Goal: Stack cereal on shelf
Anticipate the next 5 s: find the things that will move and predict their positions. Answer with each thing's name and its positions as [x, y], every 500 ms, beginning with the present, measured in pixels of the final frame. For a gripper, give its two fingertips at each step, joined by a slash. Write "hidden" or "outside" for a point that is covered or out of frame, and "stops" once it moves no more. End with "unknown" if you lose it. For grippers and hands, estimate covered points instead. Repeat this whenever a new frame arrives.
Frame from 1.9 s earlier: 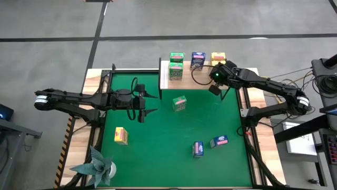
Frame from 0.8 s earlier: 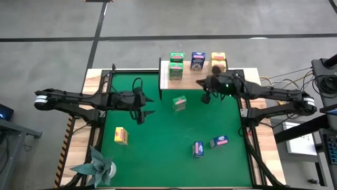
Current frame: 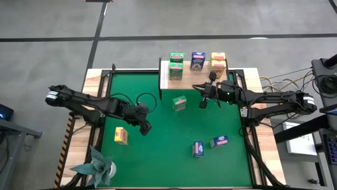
yellow cereal box: [121, 136] [121, 136] hidden hidden hidden hidden hidden [121, 136] [122, 136] [124, 135] [135, 130]
robot's left gripper: [146, 121]/[151, 127] [128, 133]/[136, 137] [115, 135]/[124, 139] [115, 135]/[124, 138] [117, 134]/[125, 137] [116, 133]/[125, 136] [115, 134]/[124, 137] [114, 134]/[123, 137] [117, 135]/[125, 138] [118, 136]/[124, 138] [130, 130]/[135, 134]
robot's right gripper: [192, 86]/[192, 85] [192, 86]/[192, 86] [191, 90]/[191, 90] [192, 92]/[192, 91] [192, 92]/[192, 92] [192, 92]/[192, 92] [192, 93]/[192, 93] stops

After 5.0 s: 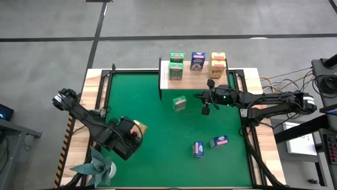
yellow cereal box: [137, 130] [161, 114] [186, 95] [195, 84] [201, 77] [204, 78] [206, 77] [209, 77] stops
robot's left gripper: [132, 129]/[137, 133] [159, 114]/[161, 122] [182, 91]/[183, 99] [194, 77]/[195, 85] [201, 71]/[203, 78] [205, 73]/[207, 80] [204, 72]/[206, 80] [202, 69]/[204, 79] [196, 72]/[198, 83] [189, 80]/[191, 91] [171, 79]/[175, 90]
robot's right gripper: [193, 95]/[193, 95] [196, 97]/[196, 96] [203, 105]/[203, 104] [207, 116]/[207, 116] [210, 121]/[210, 121] [210, 122]/[210, 122] [210, 122]/[210, 121] [209, 120]/[209, 120] [203, 110]/[203, 110] [202, 108]/[202, 108] [201, 105]/[201, 105]

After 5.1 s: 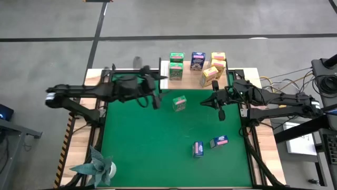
robot's left gripper: [168, 77]/[171, 89] [151, 81]/[155, 92] [149, 84]/[152, 94] [149, 84]/[152, 95] stops
robot's right gripper: [200, 103]/[200, 103] [198, 91]/[198, 91] [209, 74]/[209, 73] [210, 72]/[210, 72] [209, 64]/[210, 60] [210, 69]/[210, 62] [208, 68]/[209, 61] [209, 70]/[209, 64] [209, 75]/[209, 64] [208, 78]/[207, 67] [207, 79]/[206, 68]

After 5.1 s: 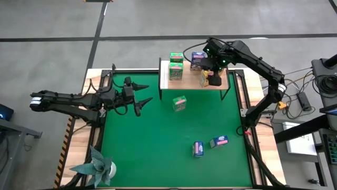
yellow cereal box: [209, 78] [209, 77] [210, 77] [210, 77] [211, 77] [214, 77] [215, 77] [214, 78] [215, 78] stops
robot's right gripper: [206, 79]/[206, 68] [208, 80]/[210, 71] [212, 79]/[214, 70] [212, 78]/[214, 70] [213, 78]/[214, 71] [217, 76]/[218, 70] [216, 76]/[218, 70] [215, 78]/[216, 72] [217, 77]/[219, 70] [218, 77]/[220, 69] [216, 73]/[219, 67]

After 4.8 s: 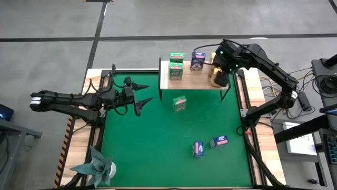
robot's right gripper: [217, 75]/[220, 68] [220, 72]/[225, 68] [232, 68]/[232, 68] [236, 73]/[236, 73] [228, 72]/[229, 72] [226, 71]/[226, 70] [225, 68]/[225, 68] [218, 57]/[218, 57] [211, 59]/[211, 59] [214, 60]/[214, 60] [214, 62]/[214, 62]

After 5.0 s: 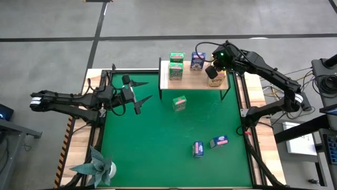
robot's left gripper: [149, 83]/[152, 94] [149, 83]/[152, 94] [149, 83]/[152, 94] [149, 83]/[152, 94] [149, 83]/[152, 95] [149, 83]/[152, 95] [149, 83]/[152, 95] [149, 83]/[152, 94] [149, 83]/[152, 95] [150, 85]/[153, 96] [162, 97]/[163, 108]
robot's right gripper: [214, 62]/[214, 62] [214, 62]/[214, 62] [221, 63]/[221, 63] [223, 66]/[224, 66] [223, 66]/[224, 66] [223, 66]/[223, 66] [222, 67]/[222, 67] [224, 65]/[224, 65] [215, 69]/[215, 68] [201, 89]/[201, 88] [198, 102]/[198, 102]

